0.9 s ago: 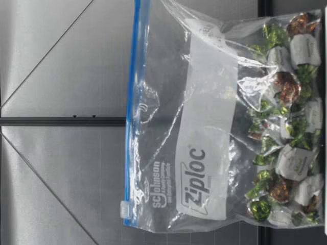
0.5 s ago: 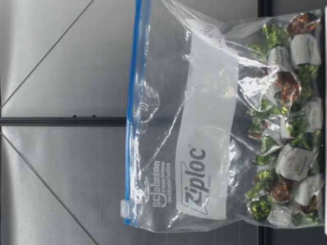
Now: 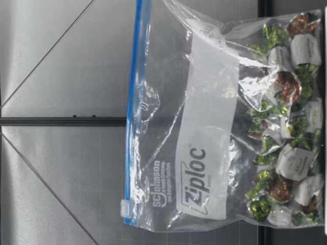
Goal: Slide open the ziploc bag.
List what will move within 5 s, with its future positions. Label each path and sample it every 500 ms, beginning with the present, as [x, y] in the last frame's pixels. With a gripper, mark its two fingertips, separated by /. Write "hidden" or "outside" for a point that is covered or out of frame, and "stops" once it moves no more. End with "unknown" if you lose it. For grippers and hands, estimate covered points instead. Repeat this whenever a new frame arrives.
robot's left gripper: outside outside [125, 241]/[117, 244] outside outside outside outside outside outside outside outside
robot's right gripper: outside [3, 141]/[34, 133] [75, 209]/[100, 190] [100, 225]/[130, 198] [117, 222]/[139, 201] [135, 198]/[138, 196] [136, 113]/[138, 113] [139, 28]/[141, 30] [140, 2]/[142, 3] outside outside/[146, 9]

